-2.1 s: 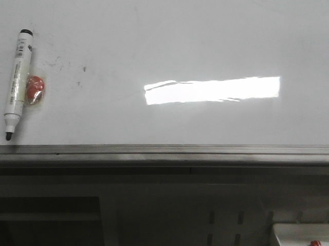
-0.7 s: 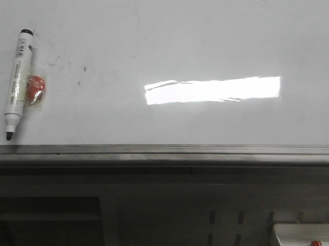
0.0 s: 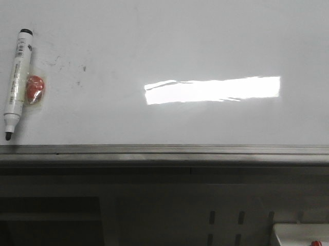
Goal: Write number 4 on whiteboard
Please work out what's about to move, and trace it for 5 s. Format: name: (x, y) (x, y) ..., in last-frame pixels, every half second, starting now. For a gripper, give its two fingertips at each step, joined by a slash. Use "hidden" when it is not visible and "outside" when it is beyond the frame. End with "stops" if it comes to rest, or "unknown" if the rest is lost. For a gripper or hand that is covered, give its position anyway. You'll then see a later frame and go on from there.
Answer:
white marker with taped red magnet: (18, 84) (18, 84) (18, 84) (20, 84) (31, 82) (36, 63) (49, 37) (71, 44) (77, 52) (76, 53) (88, 32)
robot's left gripper: outside outside outside (18, 86)/(44, 84) (34, 104)/(56, 103) (41, 101)/(47, 102) (56, 39)/(61, 48) (78, 65)/(81, 74) (80, 68)/(83, 77) (81, 69)/(83, 79) (32, 18)/(52, 54)
robot's right gripper: outside outside outside outside outside outside (198, 5)/(223, 10) (68, 22)/(117, 24) (57, 32)/(107, 30) (78, 34)/(92, 33) (88, 3)/(102, 4)

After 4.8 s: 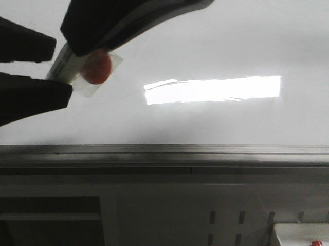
white marker with taped red magnet: (76, 53) (105, 0) (97, 14) (81, 39) (133, 33) (122, 6) (119, 21) (122, 47) (106, 58) (46, 55) (38, 56)
robot's left gripper: (69, 41)/(82, 74) outside outside outside outside outside outside outside outside (17, 34)/(38, 63) (43, 56)/(60, 83)
robot's right gripper: (78, 34)/(92, 33) outside outside (74, 28)/(84, 25) (124, 26)/(133, 24) outside outside (119, 39)/(128, 37) (95, 47)/(106, 45) (31, 33)/(48, 30) (22, 30)/(39, 27)

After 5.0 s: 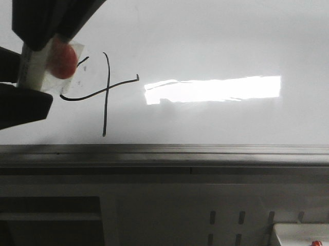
white marker with taped red magnet: (38, 56) (34, 48) (15, 76) (3, 92) stops
robot's left gripper: (43, 56)/(60, 83) (51, 65)/(55, 73) (26, 88)/(33, 87) (20, 119)/(27, 116) (17, 117)/(24, 114) (7, 118)/(33, 109) outside outside stops
robot's right gripper: (22, 30)/(39, 27) (15, 20)/(32, 17) outside outside outside outside outside outside outside stops

